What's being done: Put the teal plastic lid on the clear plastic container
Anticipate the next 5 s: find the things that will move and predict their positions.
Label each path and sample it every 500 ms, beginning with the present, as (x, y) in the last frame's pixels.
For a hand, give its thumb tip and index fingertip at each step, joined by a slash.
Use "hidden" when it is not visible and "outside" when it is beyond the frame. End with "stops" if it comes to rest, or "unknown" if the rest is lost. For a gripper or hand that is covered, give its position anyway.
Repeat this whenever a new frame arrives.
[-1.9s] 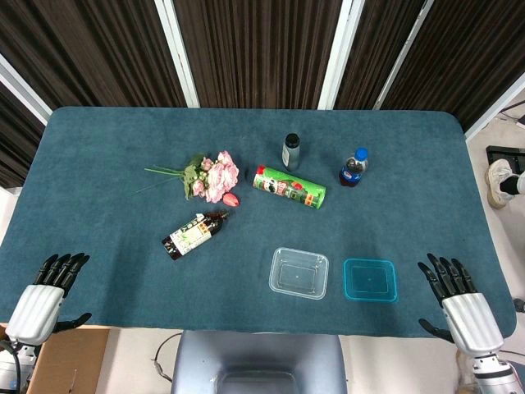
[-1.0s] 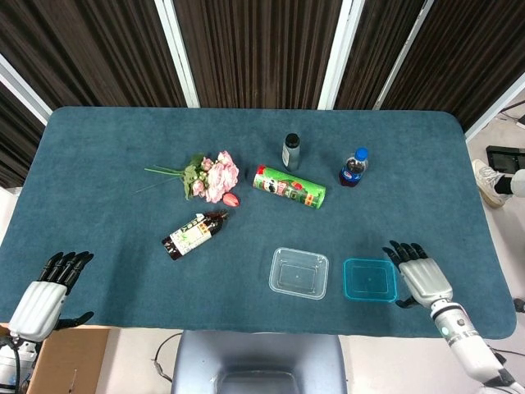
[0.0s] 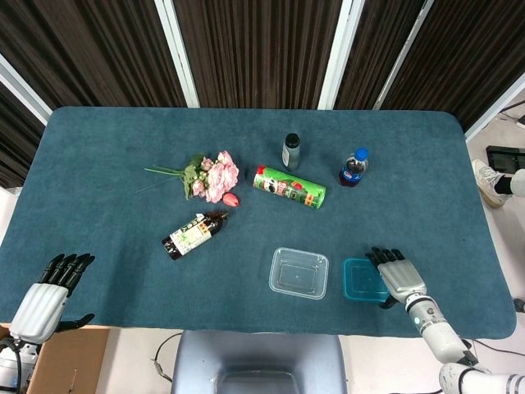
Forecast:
teal plastic lid: (370, 280) (370, 280) (370, 280) (369, 274) (361, 268) (331, 267) (311, 268) (307, 269) (305, 270) (301, 269) (299, 269)
right robot hand: (380, 305)/(366, 254) (377, 305)/(364, 256) (377, 305)/(366, 255) (377, 300)/(367, 250) (364, 293)/(358, 242) (333, 295)/(331, 242) (312, 296)/(313, 243) (310, 297)/(311, 244) (308, 298)/(309, 245) (304, 297)/(305, 245) (301, 297)/(303, 245)

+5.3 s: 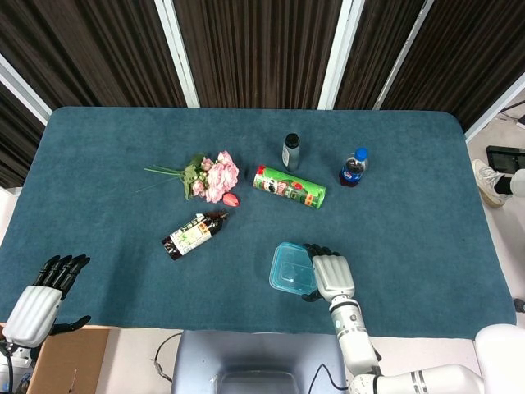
left robot hand: (89, 317)/(89, 259) (88, 317)/(87, 258) (87, 318)/(86, 258) (87, 318)/(86, 258) (88, 318)/(86, 259) (88, 318)/(87, 259) (88, 318)/(87, 259) (84, 312)/(80, 252) (80, 305)/(74, 246) stops
right robot hand: (302, 296)/(304, 245) (303, 296)/(302, 245) (308, 296)/(298, 245) (310, 297)/(296, 246) (313, 299)/(298, 248) (319, 298)/(302, 245) (332, 295)/(313, 241) (319, 285)/(302, 242) (300, 280)/(286, 248) (300, 285)/(284, 253) (301, 288)/(285, 255)

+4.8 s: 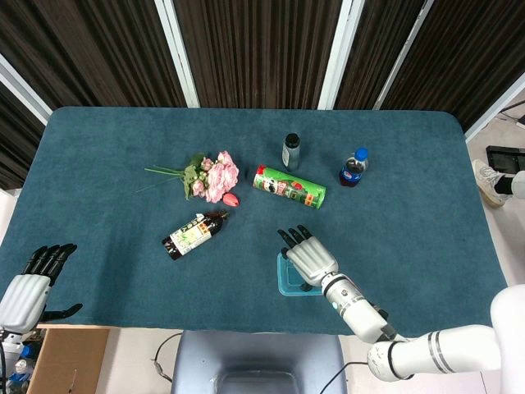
right robot hand: (301, 288)/(285, 255) (300, 288)/(285, 255) (299, 287)/(285, 255) (299, 287)/(285, 255) (305, 286)/(289, 254) (321, 285)/(306, 252) (323, 282)/(308, 252) (322, 281)/(309, 253) (324, 285)/(310, 254) stops

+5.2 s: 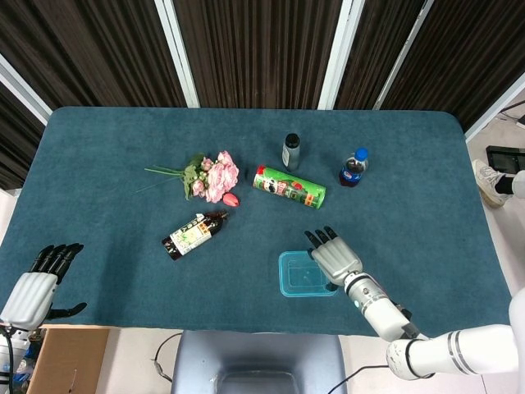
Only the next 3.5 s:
right robot hand: (326, 287)/(311, 256) (326, 286)/(311, 256) (326, 286)/(311, 256) (326, 286)/(312, 256) (326, 286)/(312, 256) (329, 284)/(314, 252) (340, 273)/(325, 236) (403, 292)/(401, 237)

